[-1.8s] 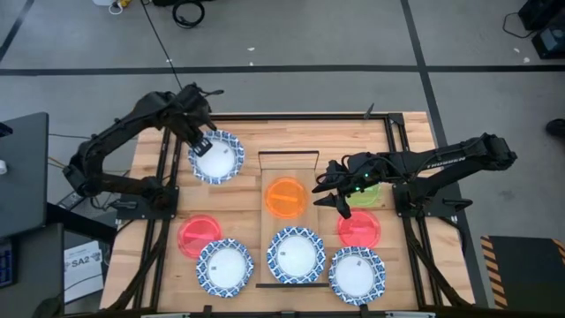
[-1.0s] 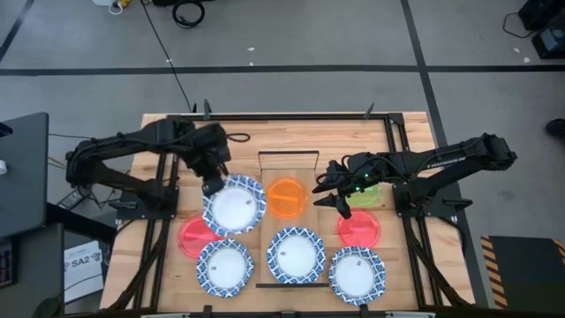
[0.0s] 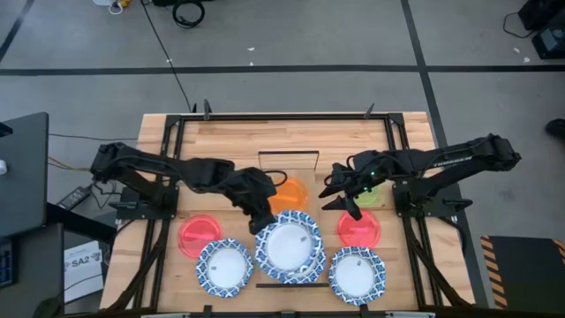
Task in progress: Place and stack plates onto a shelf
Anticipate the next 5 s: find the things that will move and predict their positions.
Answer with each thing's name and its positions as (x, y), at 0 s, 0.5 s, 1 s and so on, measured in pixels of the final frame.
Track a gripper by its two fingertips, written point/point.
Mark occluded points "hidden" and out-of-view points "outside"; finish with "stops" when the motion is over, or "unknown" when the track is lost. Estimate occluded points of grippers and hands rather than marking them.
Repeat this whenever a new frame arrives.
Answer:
blue-patterned paper plate: (289, 244) (295, 241) (296, 243) (296, 246) (296, 246) (294, 246) (296, 248) (296, 248) (296, 249) (298, 252) (299, 255)
robot's left gripper: (275, 220)/(275, 221) (281, 220)/(281, 220) (282, 221)/(282, 221) (280, 226)/(280, 226) (280, 225)/(281, 227) (280, 225)/(282, 229) (282, 225)/(285, 230) (278, 226)/(281, 232) (278, 231)/(279, 231) (281, 235)/(281, 235) (282, 235)/(282, 236)

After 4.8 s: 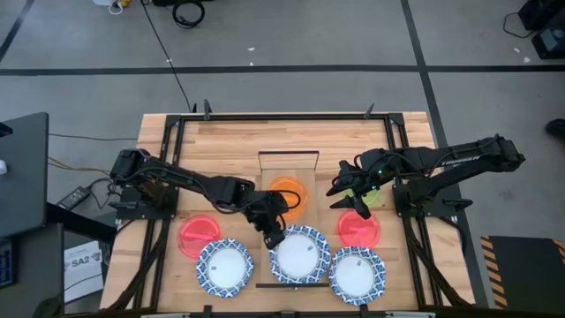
robot's left gripper: (282, 236)/(282, 236) (282, 238)/(284, 240) (276, 232)/(279, 241) (264, 217)/(267, 226) (233, 206)/(235, 217) (224, 227)/(226, 236) (223, 235)/(225, 245) (227, 240)/(228, 249) (229, 240)/(230, 248) (229, 242)/(229, 245) (227, 247)/(227, 247)

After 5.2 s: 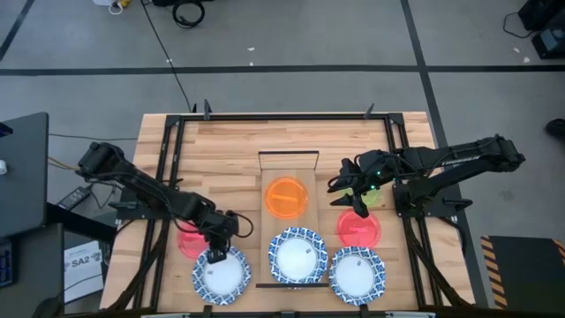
blue-patterned paper plate: (222, 275) (222, 275) (232, 254) (255, 244) (277, 234) (284, 236) (288, 241) (291, 245) stops
robot's left gripper: (226, 248)/(226, 249) (225, 246)/(225, 247) (230, 226)/(230, 227) (249, 200)/(249, 200) (265, 210)/(265, 210) (272, 218)/(272, 218) (272, 226)/(273, 226) (274, 227)/(274, 227) (274, 227)/(274, 227) (275, 226)/(276, 227) (276, 230)/(278, 232)

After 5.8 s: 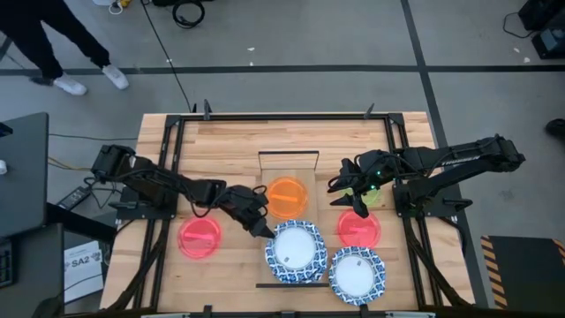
robot's left gripper: (273, 235)/(275, 237) (275, 224)/(277, 226) (271, 233)/(274, 235) (271, 230)/(273, 233) (265, 224)/(266, 228) (235, 215)/(237, 220) (227, 212)/(229, 218) stops
robot's right gripper: (330, 204)/(328, 193) (330, 204)/(328, 193) (330, 204)/(328, 193) (330, 202)/(328, 191) (330, 198)/(329, 187) (330, 198)/(329, 187) (340, 182)/(342, 171) (349, 165)/(351, 155) (351, 163)/(352, 153) (351, 170)/(352, 161) (353, 175)/(353, 166)

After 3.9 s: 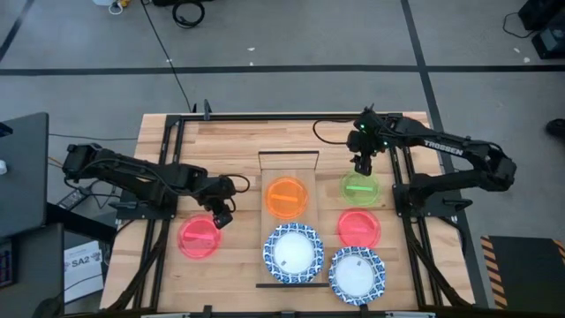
translucent green plate: (360, 188) (360, 188) (360, 188) (360, 188) (360, 189) (359, 190) (358, 189) (358, 189) (358, 179) (357, 176) (356, 172)
robot's right gripper: (350, 162)/(352, 152) (351, 169)/(352, 160) (352, 174)/(353, 166) (355, 179)/(355, 170) (356, 177)/(356, 172) (356, 174)/(356, 174) (357, 172)/(357, 172) (358, 173)/(358, 173) (359, 162)/(359, 162) (355, 142)/(355, 142) (361, 137)/(361, 137)

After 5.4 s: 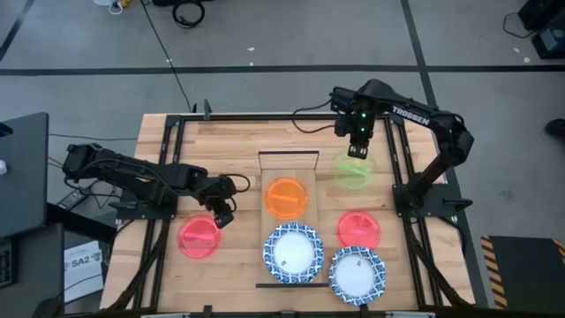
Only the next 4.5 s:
translucent green plate: (355, 170) (336, 176) (318, 183) (301, 188) (292, 189) (288, 192) (287, 193) stops
robot's right gripper: (357, 150)/(357, 150) (351, 164)/(351, 163) (334, 168)/(334, 168) (313, 170)/(313, 170) (305, 172)/(305, 172) (301, 174)/(301, 174) (301, 178)/(301, 178) stops

